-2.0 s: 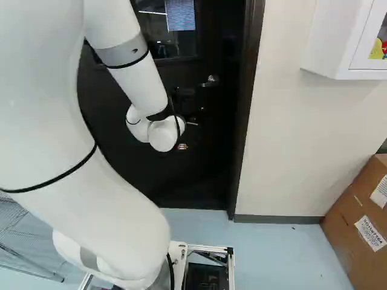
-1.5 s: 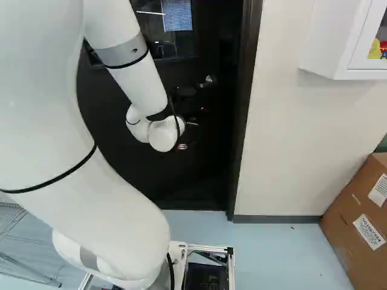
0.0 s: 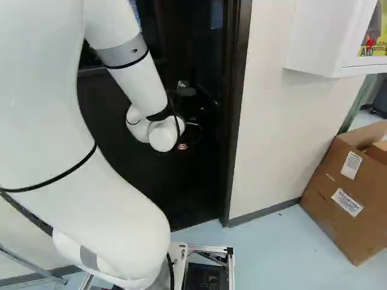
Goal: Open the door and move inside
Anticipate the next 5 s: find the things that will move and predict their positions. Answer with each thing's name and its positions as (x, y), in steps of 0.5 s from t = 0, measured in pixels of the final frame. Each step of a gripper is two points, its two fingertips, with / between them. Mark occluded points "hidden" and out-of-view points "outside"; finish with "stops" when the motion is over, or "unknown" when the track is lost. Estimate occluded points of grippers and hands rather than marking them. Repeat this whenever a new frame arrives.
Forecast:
dark door with window: (122, 116) (111, 121) (109, 124) (109, 124) (108, 123) (106, 123) (104, 122) (102, 121) (100, 120) (97, 120) (95, 119)
black robot gripper: (178, 100)/(201, 100) (178, 100)/(201, 100) (178, 100)/(201, 100) (179, 99)/(202, 99) (179, 97)/(201, 97) (177, 94)/(198, 94) (175, 93)/(196, 93) (172, 92)/(192, 92) (169, 92)/(188, 92) (164, 92)/(183, 92) (159, 92)/(177, 92)

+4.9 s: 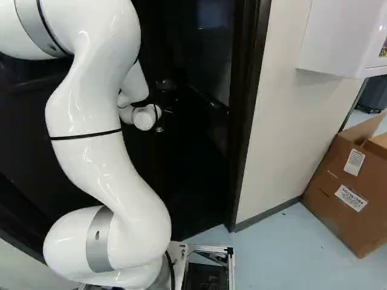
dark door with window: (95, 119) (92, 118) (89, 117) (87, 117) (84, 116) (82, 116) (80, 115) stops
black robot gripper: (160, 92)/(178, 92) (154, 92)/(172, 92) (149, 92)/(167, 92) (145, 92)/(162, 92) (139, 92)/(156, 92) (136, 93)/(152, 93) (134, 93)/(151, 93) (133, 94)/(150, 94) (132, 95)/(150, 95) (129, 96)/(148, 96) (123, 98)/(144, 98)

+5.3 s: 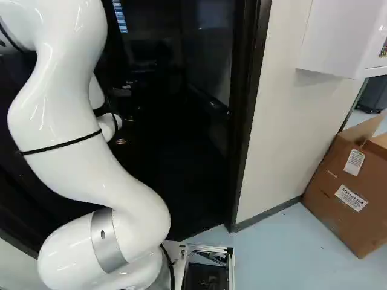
dark door with window: (78, 115) (78, 115) (78, 115) (77, 115) (76, 115) (71, 115) (67, 115) (62, 115) (57, 116) (53, 117) (49, 117)
black robot gripper: (120, 99)/(141, 99) (119, 100)/(140, 100) (117, 99)/(137, 99) (114, 100)/(135, 100) (112, 100)/(131, 100) (108, 100)/(126, 100) (103, 100)/(121, 100) (96, 100)/(113, 100) (89, 100)/(106, 100) (82, 100)/(99, 100) (76, 100)/(91, 100)

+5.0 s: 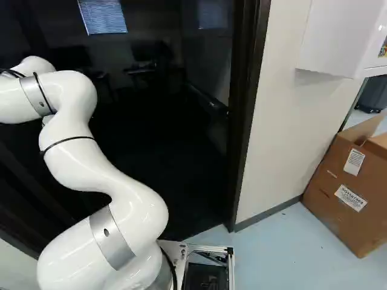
dark door with window: (49, 117) (47, 118) (44, 118) (43, 119) stops
black robot gripper: (76, 100)/(91, 100) (78, 100)/(94, 100) (80, 100)/(97, 100) (87, 100)/(104, 100) (96, 100)/(115, 100) (103, 100)/(122, 100) (108, 99)/(128, 99) (113, 99)/(133, 99) (117, 99)/(138, 99) (121, 99)/(142, 99) (125, 99)/(147, 99)

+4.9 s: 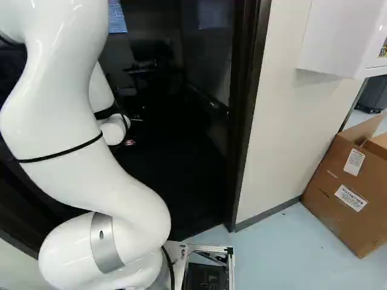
dark door with window: (41, 120) (41, 120) (41, 120) (41, 120) (41, 120) (41, 120) (41, 120) (43, 120) (49, 119) (58, 120) (65, 123)
black robot gripper: (124, 99)/(146, 99) (130, 99)/(153, 99) (137, 99)/(160, 99) (144, 100)/(167, 100) (150, 100)/(173, 100) (156, 101)/(180, 101) (158, 102)/(182, 102) stops

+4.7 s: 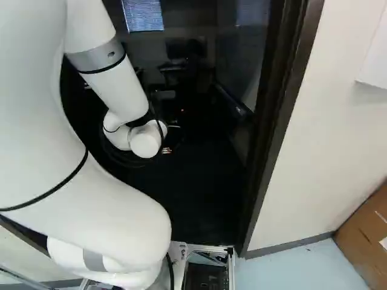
dark door with window: (62, 121) (68, 124) (74, 128) (74, 135) (70, 142) (65, 149) (57, 161) (49, 175) (41, 192) (33, 212) (27, 233)

